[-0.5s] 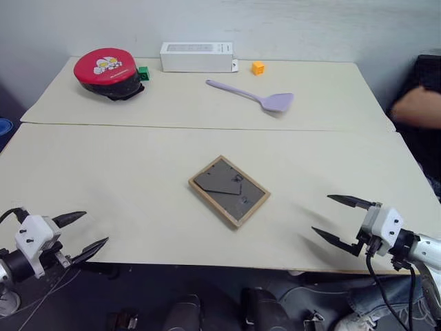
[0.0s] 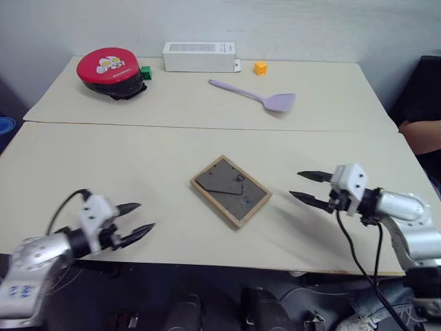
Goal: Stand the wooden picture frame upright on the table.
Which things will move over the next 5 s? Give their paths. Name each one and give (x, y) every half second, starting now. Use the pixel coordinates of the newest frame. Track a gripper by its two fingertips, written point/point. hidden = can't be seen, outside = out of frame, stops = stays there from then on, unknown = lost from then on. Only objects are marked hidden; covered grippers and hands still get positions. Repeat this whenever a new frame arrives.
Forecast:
wooden picture frame: (231, 191) (229, 194) (227, 196) (227, 197) (229, 195) (229, 192) (228, 188) (230, 182) (221, 192) (224, 192) (229, 186)
left gripper: (141, 204)/(155, 223) (162, 200)/(171, 213) (184, 197)/(187, 202) (187, 200)/(188, 205) (209, 205)/(205, 210) (227, 205)/(223, 211) (220, 207)/(216, 210) (220, 206)/(216, 210) (209, 210)/(206, 213) (215, 206)/(211, 210) (211, 191)/(207, 199)
right gripper: (297, 173)/(289, 191) (279, 192)/(274, 203) (261, 212)/(260, 216) (259, 216)/(259, 218) (254, 212)/(254, 214) (250, 212)/(250, 214) (253, 193)/(251, 204) (231, 172)/(227, 199) (268, 168)/(261, 198) (252, 168)/(247, 194) (243, 166)/(242, 184)

